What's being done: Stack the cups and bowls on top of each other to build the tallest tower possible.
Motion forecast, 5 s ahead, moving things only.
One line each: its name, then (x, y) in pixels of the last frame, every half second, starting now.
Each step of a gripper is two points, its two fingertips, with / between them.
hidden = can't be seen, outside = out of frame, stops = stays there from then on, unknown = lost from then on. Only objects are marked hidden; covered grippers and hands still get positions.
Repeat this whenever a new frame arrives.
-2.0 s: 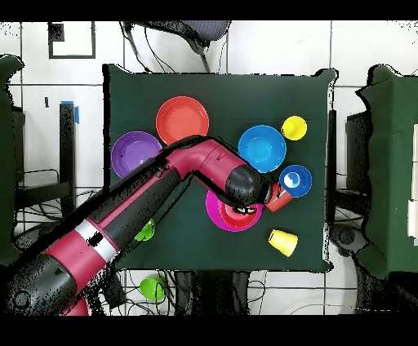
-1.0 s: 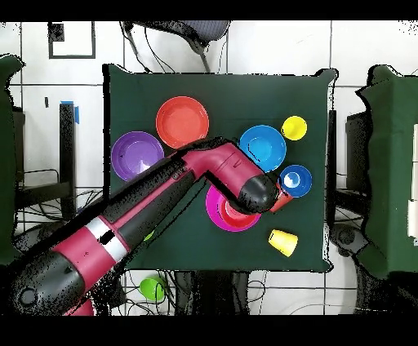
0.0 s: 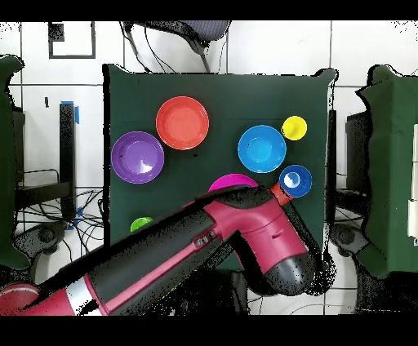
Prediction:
gripper: (259, 231)/(262, 216) (256, 220)/(260, 207) (247, 216)/(250, 203) (245, 234)/(248, 220) (234, 244)/(236, 229) (230, 244)/(232, 229) (236, 245)/(238, 231) (248, 241)/(250, 227) (252, 229)/(253, 215) (255, 219)/(257, 205) (257, 212)/(259, 199)

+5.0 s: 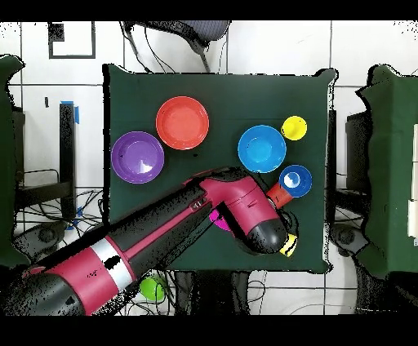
small red bowl: hidden (239, 209) (239, 209) (239, 209) hidden hidden hidden (244, 222) (245, 223) (246, 223) hidden
gripper: (257, 213)/(259, 200) (253, 206)/(255, 193) (249, 197)/(253, 186) (250, 189)/(256, 178) (257, 189)/(262, 178) (256, 189)/(260, 178) (249, 202)/(250, 191) (246, 214)/(247, 202) (248, 217)/(250, 204) (251, 213)/(254, 201) (242, 212)/(245, 199)

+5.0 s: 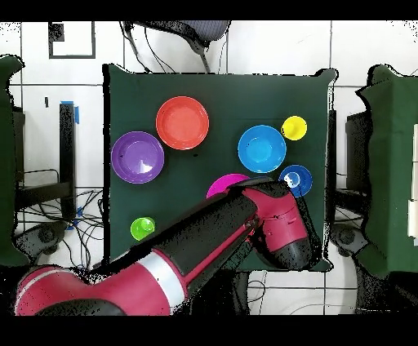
gripper: (245, 212)/(248, 199) (234, 213)/(237, 200) (233, 220)/(234, 207) (232, 223)/(234, 210) (235, 224)/(237, 212) (238, 224)/(241, 211) (244, 221)/(247, 208) (246, 216)/(248, 204) (240, 211)/(243, 199) (243, 209)/(246, 198) (248, 210)/(251, 199)

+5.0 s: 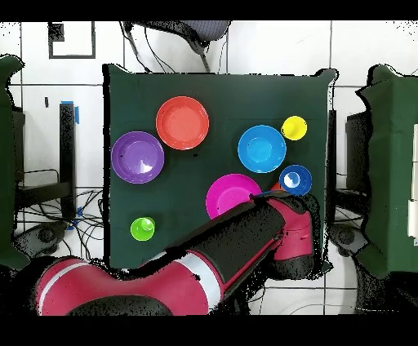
gripper: (248, 210)/(251, 198) (247, 209)/(249, 197) (247, 209)/(250, 198) (248, 209)/(251, 198) (248, 206)/(252, 194) (245, 203)/(249, 192) (245, 205)/(249, 194) (245, 203)/(249, 193) (243, 200)/(247, 190) (241, 197)/(246, 187) (239, 199)/(244, 188)

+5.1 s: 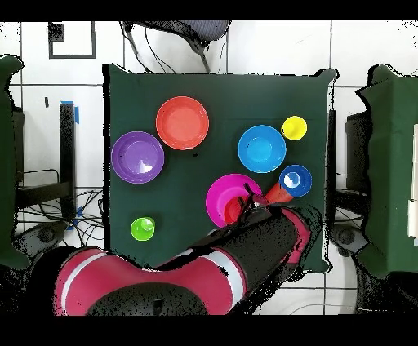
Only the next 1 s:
gripper: (240, 198)/(245, 188) (230, 213)/(232, 202) (223, 219)/(222, 208)

